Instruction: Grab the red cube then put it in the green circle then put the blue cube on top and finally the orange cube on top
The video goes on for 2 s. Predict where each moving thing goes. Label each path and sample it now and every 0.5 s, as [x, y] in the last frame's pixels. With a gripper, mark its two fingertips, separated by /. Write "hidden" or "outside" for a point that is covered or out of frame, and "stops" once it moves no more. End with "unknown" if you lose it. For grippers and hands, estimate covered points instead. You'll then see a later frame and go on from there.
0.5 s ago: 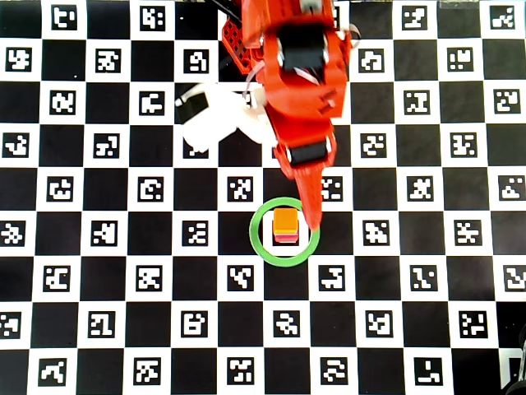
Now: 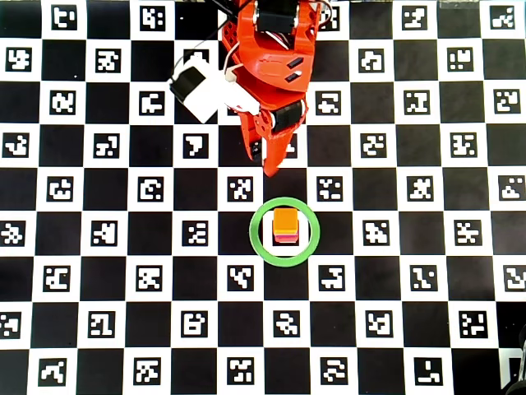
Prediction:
red robot gripper: [251, 161]/[270, 176] [254, 159]/[261, 160] [260, 148]/[265, 150] stops

